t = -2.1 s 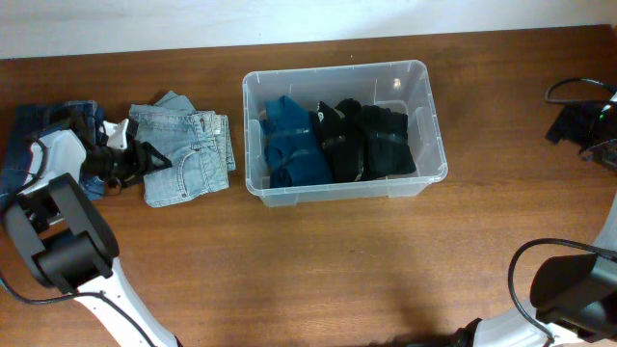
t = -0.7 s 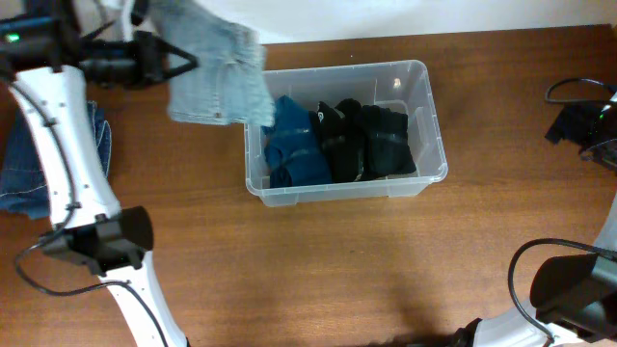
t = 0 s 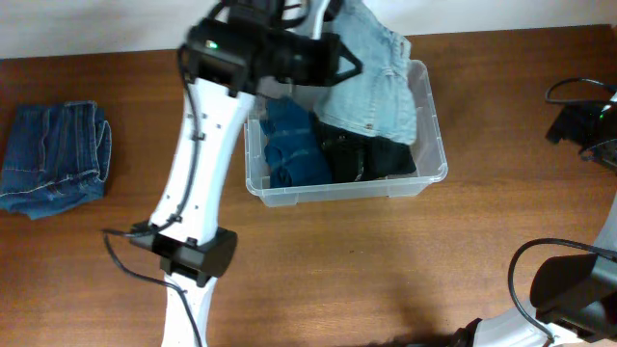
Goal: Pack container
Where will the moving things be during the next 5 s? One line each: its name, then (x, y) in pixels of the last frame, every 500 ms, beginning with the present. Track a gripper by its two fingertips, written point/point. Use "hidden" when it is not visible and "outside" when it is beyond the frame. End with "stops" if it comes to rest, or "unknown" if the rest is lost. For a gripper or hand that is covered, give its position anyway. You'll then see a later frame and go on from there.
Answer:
light blue folded jeans: (366, 77) (395, 96) (411, 103) (405, 110) (400, 120) (393, 128) (380, 134) (373, 136) stops
robot's left gripper: (360, 67)/(365, 67) (385, 85)/(391, 84) (406, 94)/(412, 93) (402, 105)/(408, 105) (372, 115)/(405, 114) (362, 116)/(407, 116) (337, 105)/(384, 112) (347, 127)/(347, 127) (341, 150)/(341, 150) (348, 104)/(348, 104) (346, 115)/(346, 115)

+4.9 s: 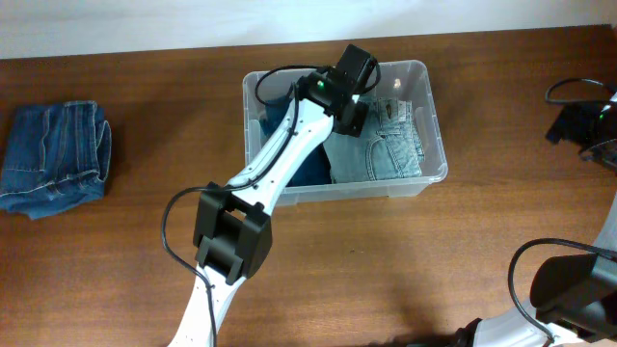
dark blue folded jeans: (55, 157) (55, 157) (55, 157) (55, 157) (55, 157) (56, 157) (63, 156) (81, 153) (102, 147) stops
robot's left gripper: (344, 119)/(345, 119) (379, 151)/(381, 152) (371, 169)/(384, 174) (258, 71)/(311, 83) (48, 90)/(48, 90) (35, 153)/(35, 153) (53, 179)/(53, 179) (105, 158)/(105, 158) (122, 140)/(122, 140) (66, 147)/(89, 108) outside/(20, 94)

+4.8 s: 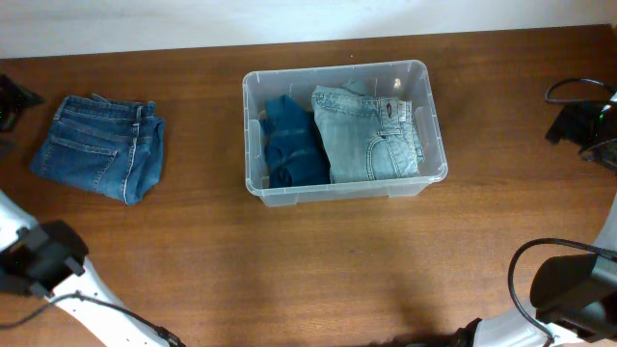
dark blue folded jeans: (102, 147) (102, 147) (102, 147) (102, 147) (102, 147) (103, 147) (104, 146) (97, 139) (125, 106) (222, 88) (313, 120)
robot's left gripper: (22, 141)/(47, 99) outside/(21, 129) (45, 199)/(60, 155) (82, 207)/(92, 168) (87, 189)/(98, 153) (100, 189)/(108, 151) (105, 175)/(105, 174) (96, 164)/(97, 160) (104, 105)/(107, 102) (248, 99)/(253, 99) (305, 126)/(310, 127)

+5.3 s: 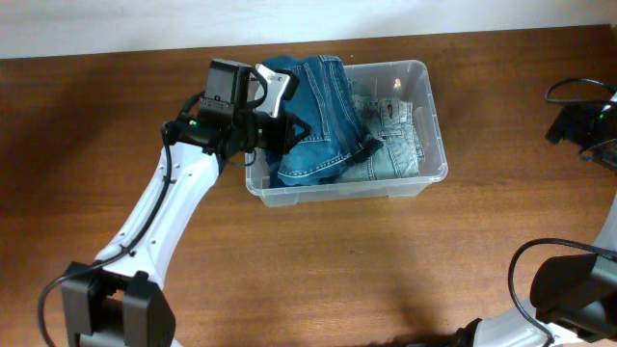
dark blue folded jeans: (316, 121) (310, 119) (303, 118) stops
robot's left gripper: (305, 129)/(309, 130) (269, 125)/(308, 135) (255, 66)/(300, 83) (280, 74)/(280, 74) (284, 105)/(284, 105) (288, 83)/(288, 83) (239, 86)/(239, 86) (253, 96)/(253, 96) (257, 99)/(257, 99) (272, 103)/(272, 103) (289, 106)/(289, 106)

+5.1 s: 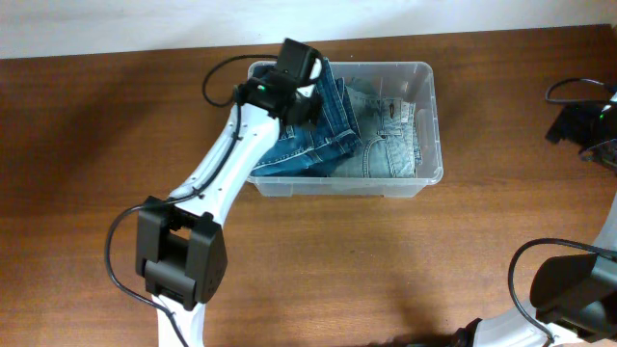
robot's left gripper: (302, 107)/(303, 107) (315, 118)/(316, 118) (309, 94)/(331, 101) (215, 71)/(273, 83) (297, 46)/(297, 46) (316, 59)/(316, 59) (326, 75)/(326, 75) (333, 86)/(333, 86) (335, 93)/(335, 93) (339, 92)/(343, 94) (295, 69)/(349, 91)

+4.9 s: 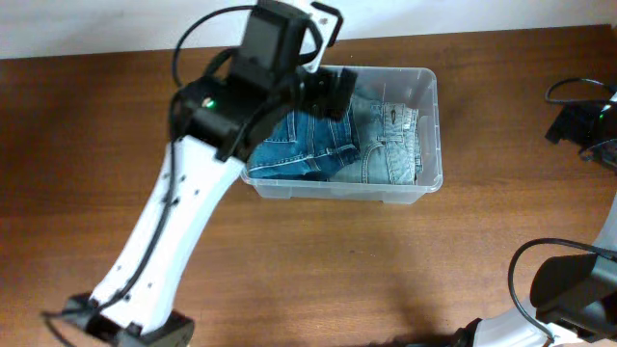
robot's left gripper: (301, 61)/(355, 82) (282, 108)/(334, 129) (277, 126)/(328, 146) (267, 161)/(314, 183) (227, 201)/(275, 216) (186, 216)/(237, 221) (156, 216)/(209, 214) (141, 222)/(195, 216) (141, 230)/(193, 222) stops

